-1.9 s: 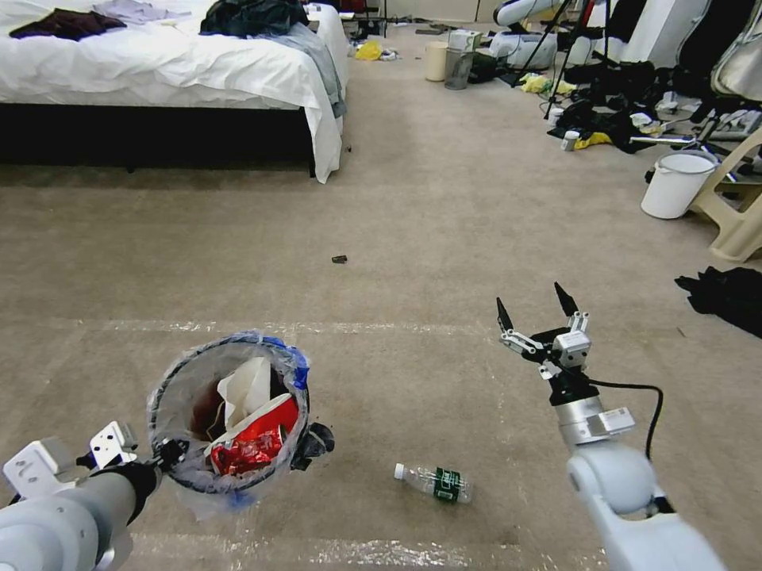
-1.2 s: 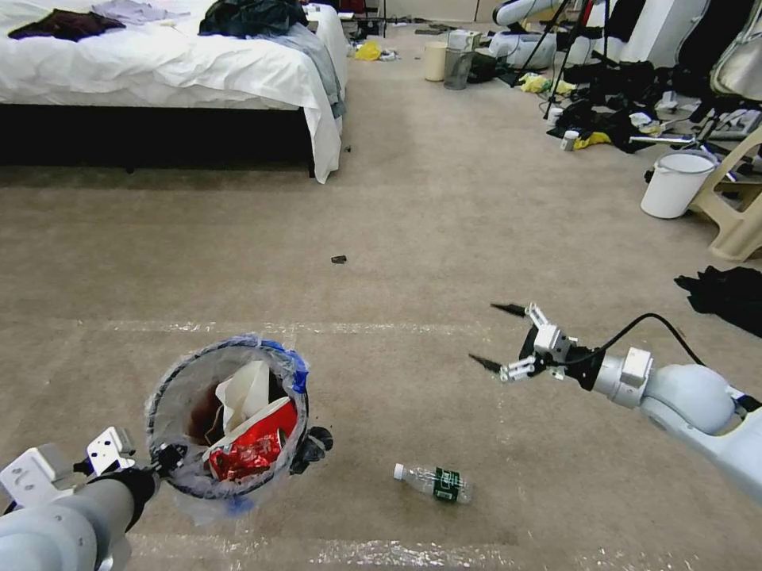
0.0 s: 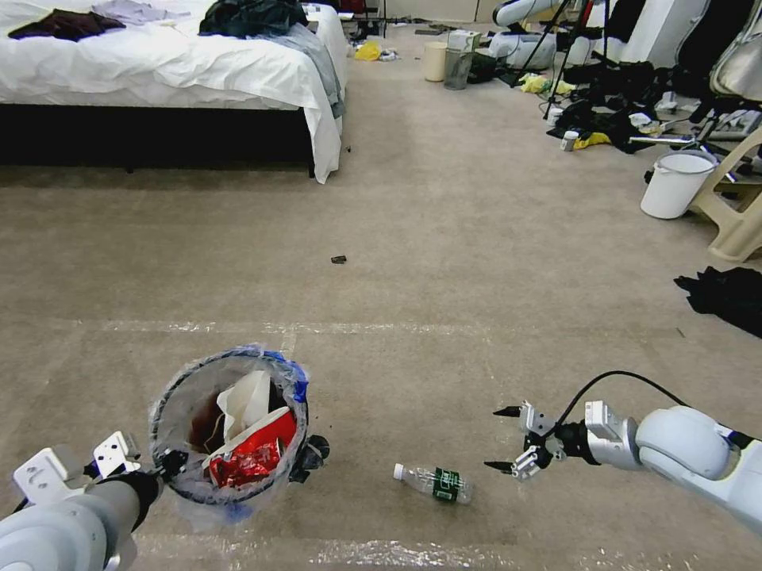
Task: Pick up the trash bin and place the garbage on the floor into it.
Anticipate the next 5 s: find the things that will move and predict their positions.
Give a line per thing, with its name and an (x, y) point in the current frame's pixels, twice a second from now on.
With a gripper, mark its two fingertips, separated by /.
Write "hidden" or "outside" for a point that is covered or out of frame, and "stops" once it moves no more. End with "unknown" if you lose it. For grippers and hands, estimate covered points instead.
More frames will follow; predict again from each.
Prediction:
robot's right gripper: (496, 414)/(487, 463) (483, 430)/(477, 478) (483, 420)/(476, 464) (452, 423)/(449, 467) (442, 435)/(439, 478) (451, 438)/(448, 478) (441, 442)/(438, 482) (439, 448)/(436, 487) (440, 450)/(436, 490) (437, 454)/(433, 489) (437, 463)/(434, 491)

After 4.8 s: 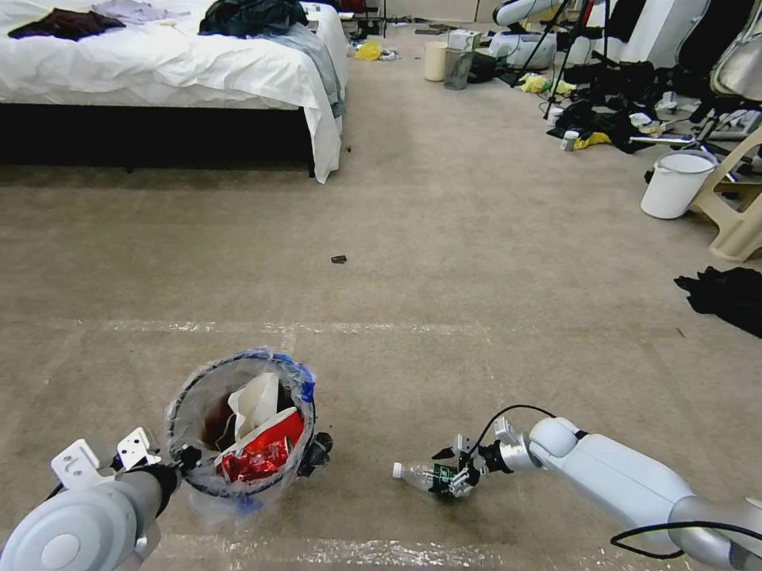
clear plastic bottle with green label: (432, 477) (429, 472) (425, 435) (421, 272) (398, 167) (339, 265) (295, 334) (273, 360) (251, 386) (221, 411) (224, 408)
robot's left gripper: (199, 453)/(199, 453) (200, 452)/(200, 452) (199, 450)/(199, 450) (197, 448)/(197, 448) (190, 448)/(191, 448) (196, 448)/(196, 448) (190, 455)/(190, 455) (188, 459)/(189, 459) (190, 457)/(190, 457) (188, 461)/(189, 461) (186, 462)/(186, 462)
robot's right gripper: (436, 458)/(433, 488) (433, 469)/(432, 484) (427, 453)/(426, 462) (425, 250)/(422, 258) (400, 173)/(397, 184) (342, 275)/(343, 290) (302, 338)/(304, 352) (285, 360)/(288, 374) (266, 382)/(269, 397) (238, 406)/(242, 421) (240, 399)/(243, 413)

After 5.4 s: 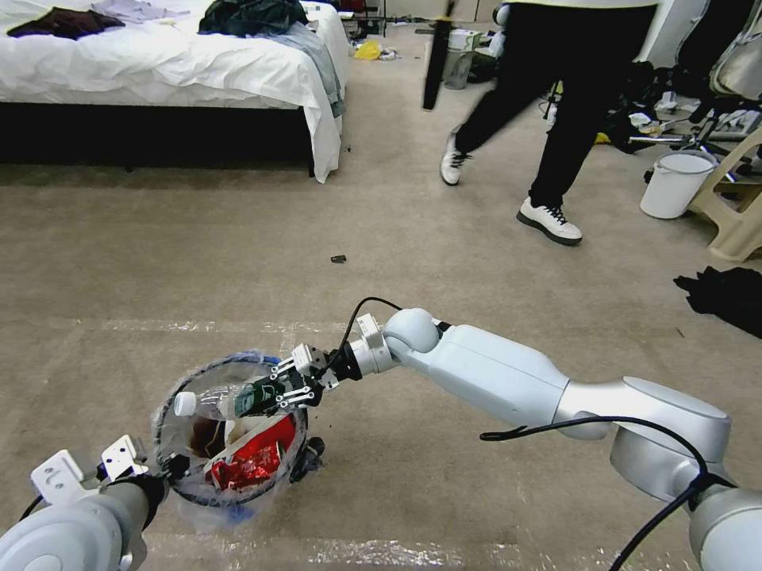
red trash bin with plastic liner: (235, 440) (237, 441) (239, 442) (240, 443) (239, 441) (241, 431) (242, 418) (239, 417) (235, 428) (236, 435) (239, 442)
clear plastic bottle with green label: (232, 401) (237, 417) (242, 433) (248, 450) (248, 447) (252, 436) (251, 425) (247, 423) (241, 431) (241, 436) (243, 442)
robot's left gripper: (187, 461)/(187, 461) (189, 462)/(189, 462) (192, 463)/(192, 463) (194, 463)/(194, 462) (191, 464)/(191, 464) (198, 458)/(198, 458) (204, 443)/(205, 443) (194, 449)/(194, 449) (192, 459)/(192, 458) (194, 460)/(194, 459) (196, 466)/(197, 466)
robot's right gripper: (247, 396)/(249, 409) (248, 396)/(254, 425) (245, 383)/(257, 438) (241, 379)/(252, 434) (231, 319)/(243, 380) (317, 180)/(309, 238) (397, 205)/(381, 250) (396, 223)/(379, 266) (394, 247)/(377, 288) (391, 255)/(375, 297) (392, 255)/(376, 297)

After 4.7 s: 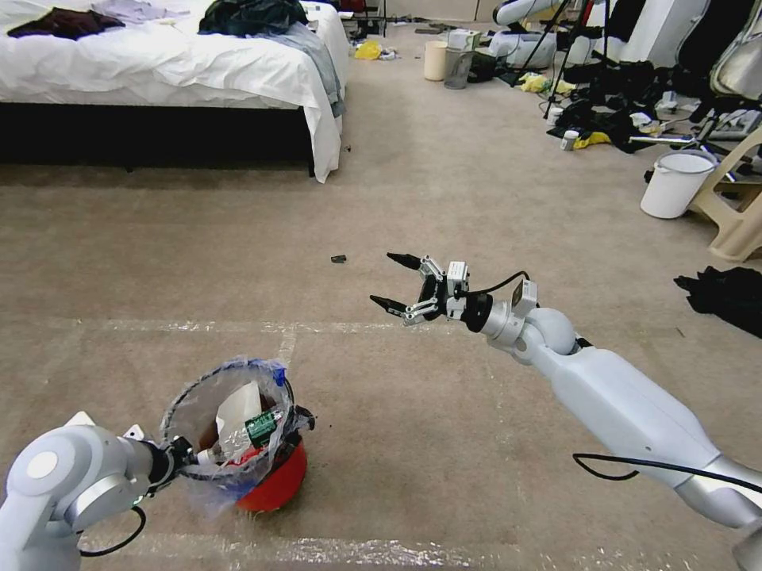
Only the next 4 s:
red trash bin with plastic liner: (238, 437) (239, 445) (251, 457) stops
clear plastic bottle with green label: (242, 437) (244, 446) (257, 465) stops
robot's left gripper: (195, 462)/(196, 462) (197, 470)/(197, 470) (192, 478)/(211, 456) (163, 494)/(207, 447) (115, 470)/(169, 427) (60, 356)/(128, 333) (76, 340)/(144, 323) (137, 319)/(196, 311) (170, 307)/(225, 303)
robot's right gripper: (392, 255)/(376, 297) (392, 256)/(375, 297) (395, 258)/(378, 300) (395, 261)/(379, 302) (403, 269)/(386, 307) (495, 212)/(453, 219) (584, 233)/(531, 230) (597, 270)/(540, 267) (608, 301)/(549, 296)

